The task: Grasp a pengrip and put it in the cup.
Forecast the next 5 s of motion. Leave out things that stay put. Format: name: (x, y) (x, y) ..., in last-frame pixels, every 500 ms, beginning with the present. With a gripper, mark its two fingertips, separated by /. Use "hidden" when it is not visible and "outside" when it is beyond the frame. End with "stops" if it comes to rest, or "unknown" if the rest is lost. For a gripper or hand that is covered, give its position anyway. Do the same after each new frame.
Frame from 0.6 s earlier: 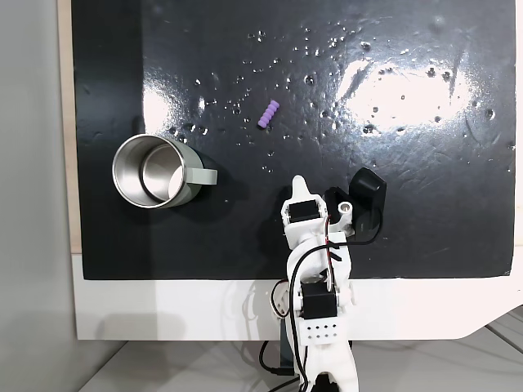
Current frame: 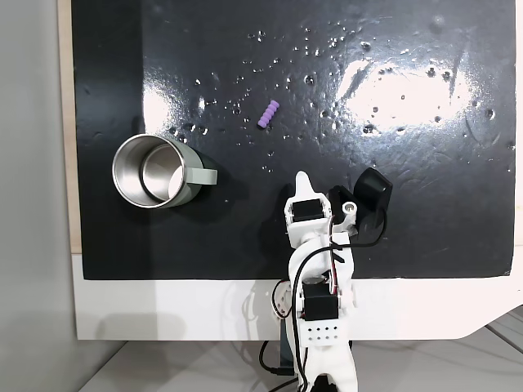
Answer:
gripper: (309, 173)/(309, 173) (294, 150)/(294, 150) (272, 140)/(272, 140) (269, 131)/(261, 118) (275, 120)/(261, 102) (290, 115)/(276, 96) (283, 119)/(267, 98) (276, 127)/(265, 118) (281, 126)/(280, 125) (274, 116)/(273, 115) (220, 143)/(219, 142)

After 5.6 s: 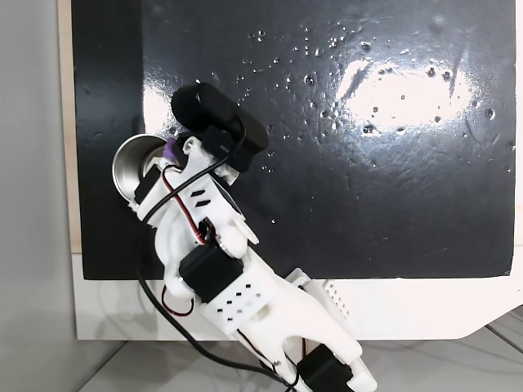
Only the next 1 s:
gripper: (166, 162)/(165, 162) (144, 171)/(143, 170) (144, 170)/(113, 154)

